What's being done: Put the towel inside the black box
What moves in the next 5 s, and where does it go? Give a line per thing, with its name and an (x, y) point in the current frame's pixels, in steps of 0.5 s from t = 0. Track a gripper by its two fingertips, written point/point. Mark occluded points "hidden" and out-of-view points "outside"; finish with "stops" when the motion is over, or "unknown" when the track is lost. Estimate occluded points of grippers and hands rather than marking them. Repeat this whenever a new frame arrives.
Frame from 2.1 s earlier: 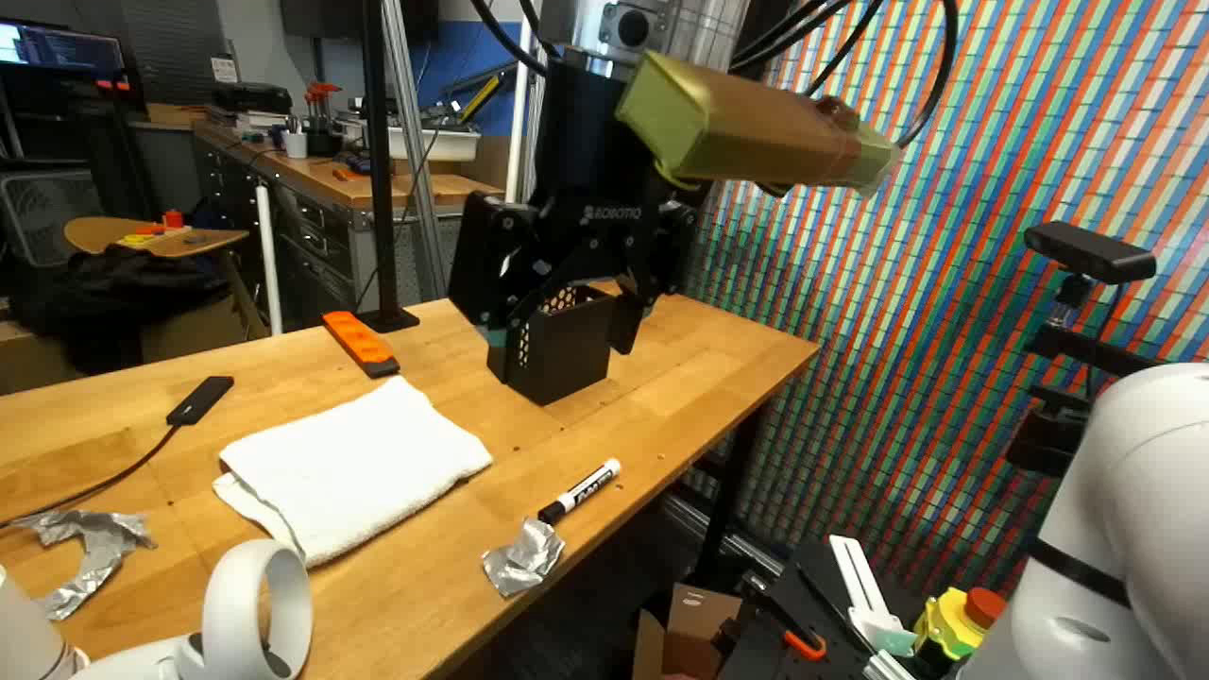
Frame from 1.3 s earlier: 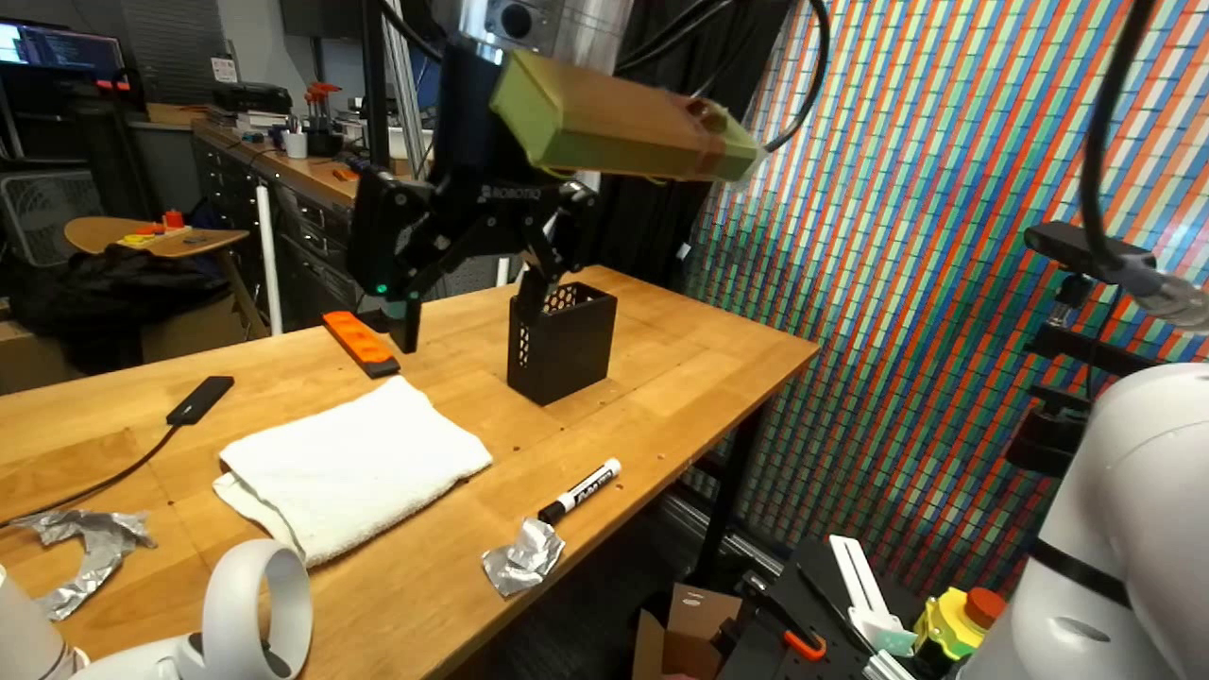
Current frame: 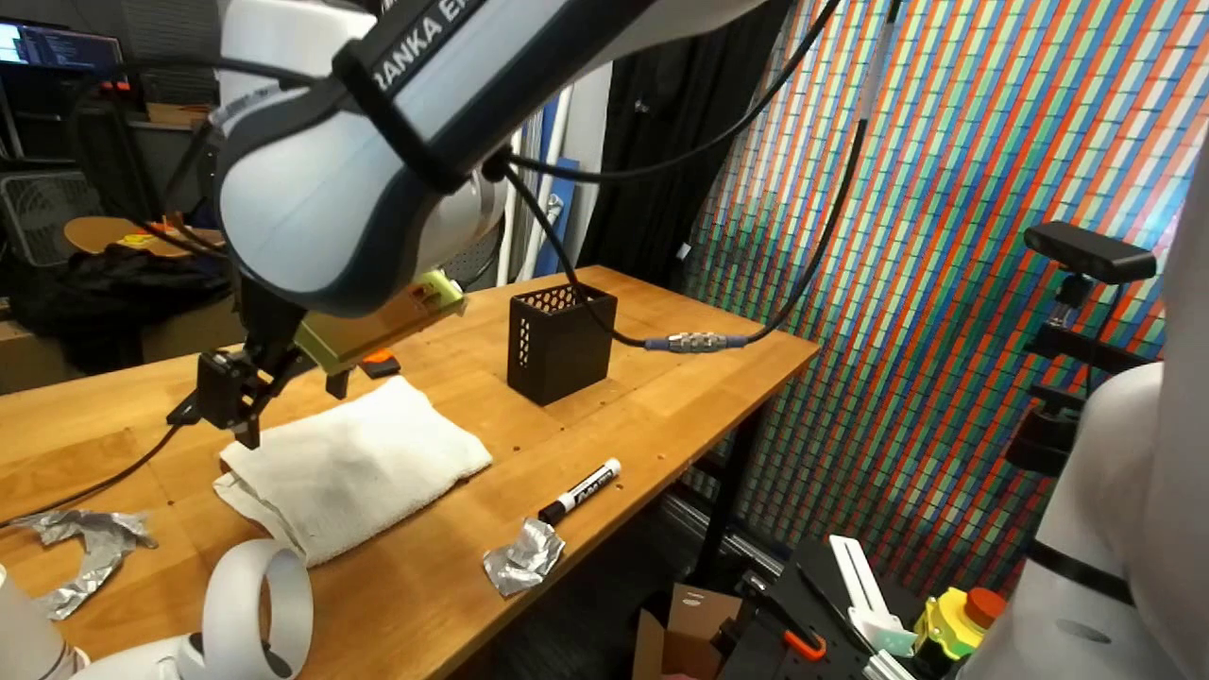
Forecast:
white towel: (351, 468) (354, 470) (363, 463) (377, 413) (468, 314) (514, 306) (559, 298) (566, 297) (568, 297) (558, 311) (559, 309)
gripper: (331, 393)/(249, 439) (345, 448)/(290, 498) (337, 451)/(316, 473) (355, 384)/(348, 390) (454, 280)/(449, 284) (552, 267)/(548, 270) (588, 281)/(585, 284) (592, 277)/(589, 281) (598, 270)/(594, 274) (584, 291)/(581, 295) (584, 301)/(580, 304)

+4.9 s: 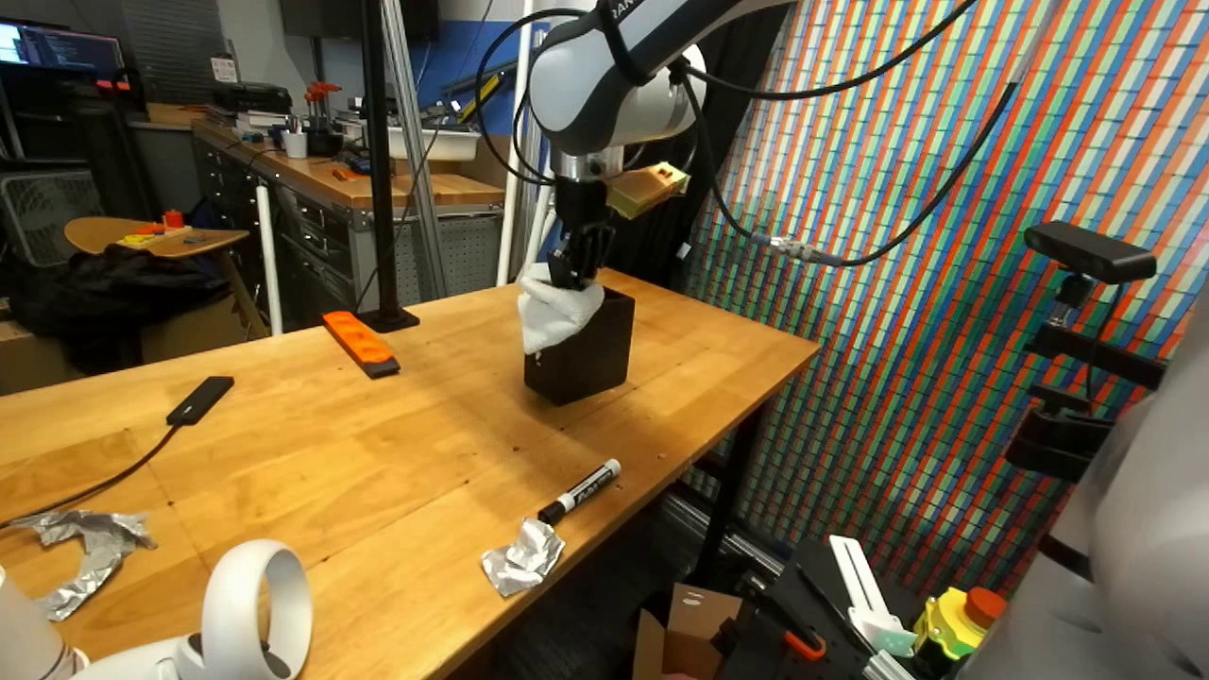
white towel: (559, 310) (561, 312) (563, 317) (549, 319) (539, 315) (520, 308) stops
black perforated box: (578, 344) (578, 345) (578, 346) (562, 347) (550, 341) (529, 334) stops
gripper: (585, 300)/(580, 304) (586, 313)/(580, 316) (587, 324)/(582, 326) (566, 346)/(561, 348) (558, 336)/(547, 340) (550, 289)/(525, 300) (548, 244)/(516, 260) (540, 250)/(513, 270) (517, 267)/(495, 291) (507, 290)/(499, 301) (498, 281)/(498, 282)

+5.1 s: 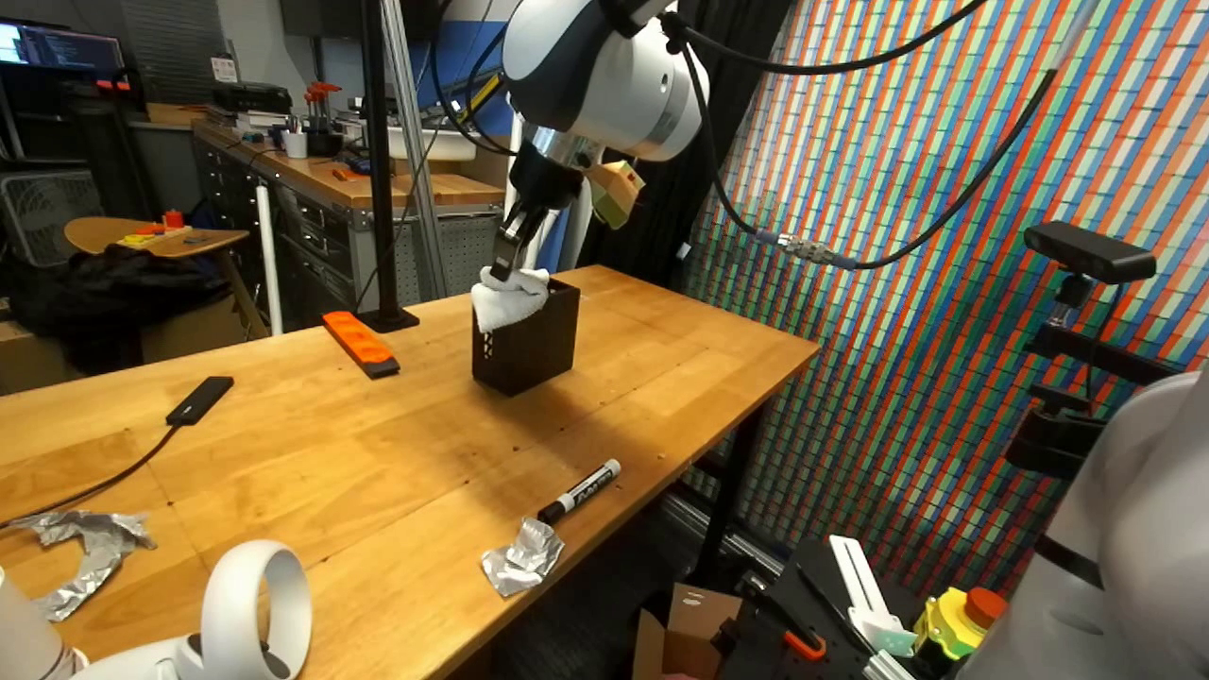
white towel: (514, 304) (521, 311) (529, 317) (535, 324) stops
gripper: (499, 276)/(498, 277) (514, 273)/(513, 274) (537, 302)/(536, 303) (547, 329)/(547, 330) (546, 326)/(545, 326) (537, 274)/(533, 278) (558, 233)/(542, 246) (547, 244)/(536, 264) (509, 245)/(510, 275) (510, 268)/(518, 301) (517, 290)/(524, 321)

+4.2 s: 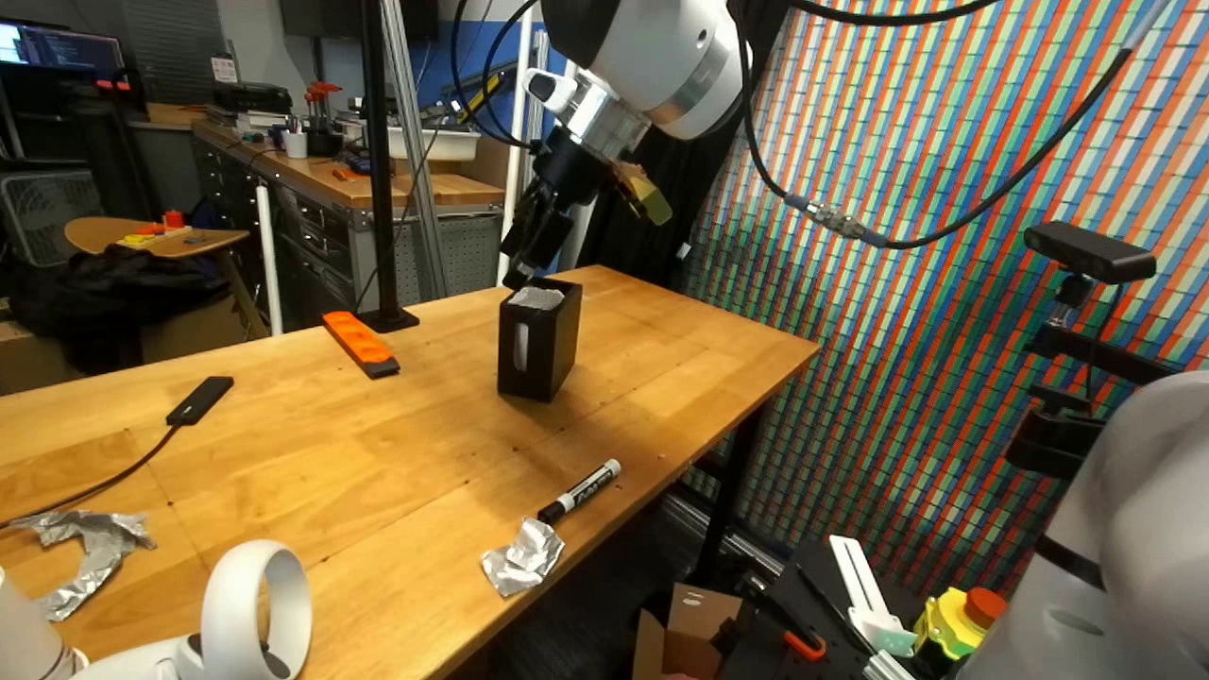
white towel: (536, 327) (534, 328) (531, 329) (528, 329) (522, 324) (516, 318) (515, 314) (528, 314) stops
black perforated box: (540, 340) (536, 341) (531, 341) (526, 342) (522, 340) (518, 339) (516, 338) (528, 332) stops
gripper: (507, 256)/(512, 289) (514, 277)/(522, 310) (516, 300)/(521, 323) (515, 306)/(515, 310) (512, 300)/(512, 302) (499, 276)/(499, 278) (503, 271)/(503, 274) (531, 266)/(531, 269) (541, 275)/(541, 277) (530, 282)/(530, 284) (517, 279)/(517, 281)

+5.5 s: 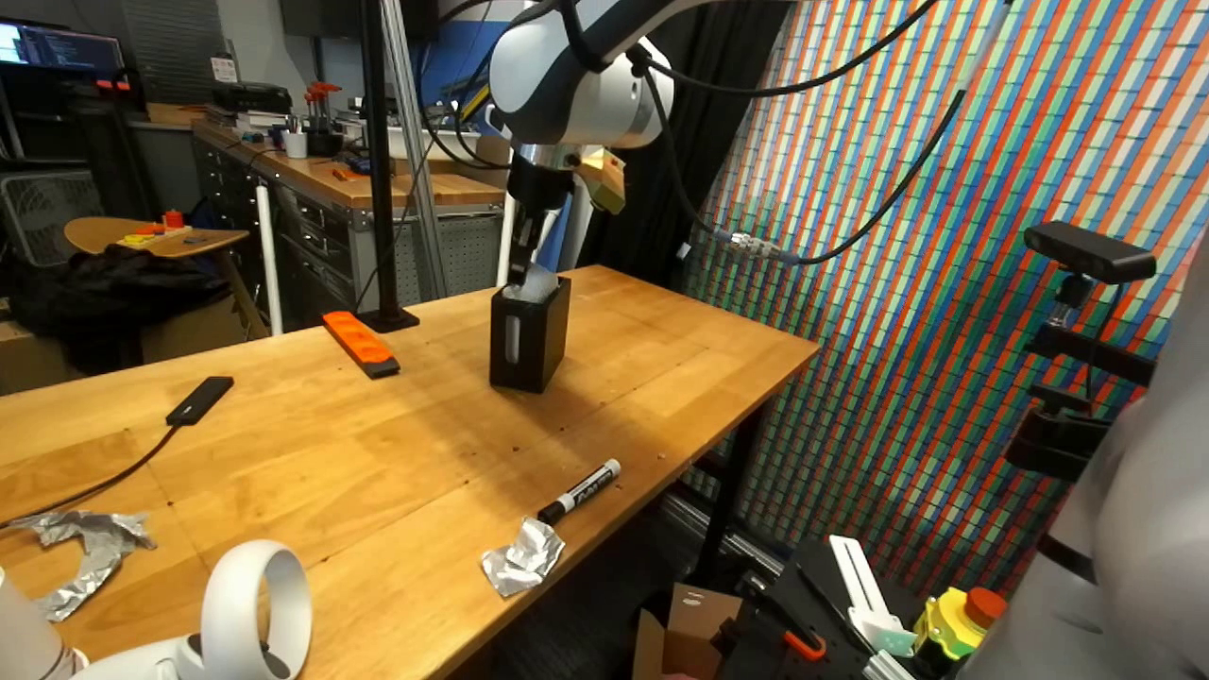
gripper: (516, 280)/(516, 282) (523, 276)/(523, 278) (530, 278)/(530, 280) (535, 285)/(534, 287) (533, 291)/(532, 293) (539, 319)/(538, 321) (538, 332)/(537, 334) (539, 320)/(534, 330) (541, 275)/(528, 293) (538, 283)/(533, 291) (549, 304)/(548, 305)

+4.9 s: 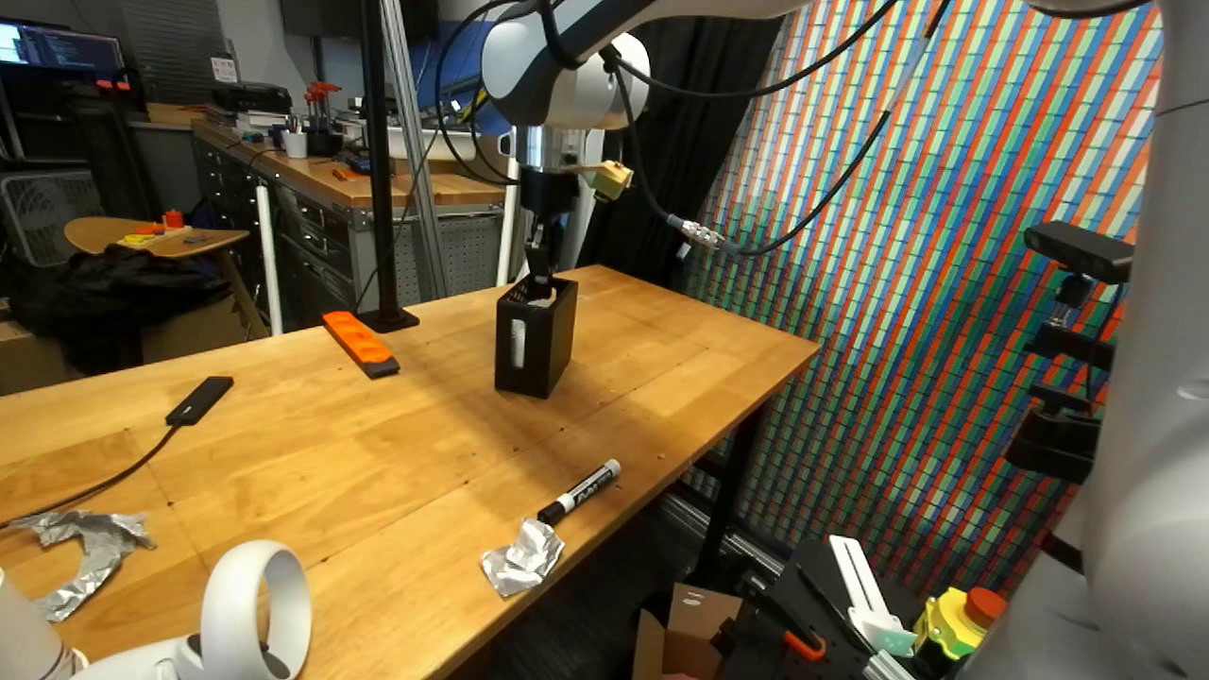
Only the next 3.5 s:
gripper: (545, 297)/(545, 297) (554, 318)/(554, 319) (551, 334)/(551, 334) (550, 339)/(550, 339) (551, 332)/(551, 332) (556, 305)/(556, 305) (551, 249)/(551, 250) (551, 224)/(544, 227)

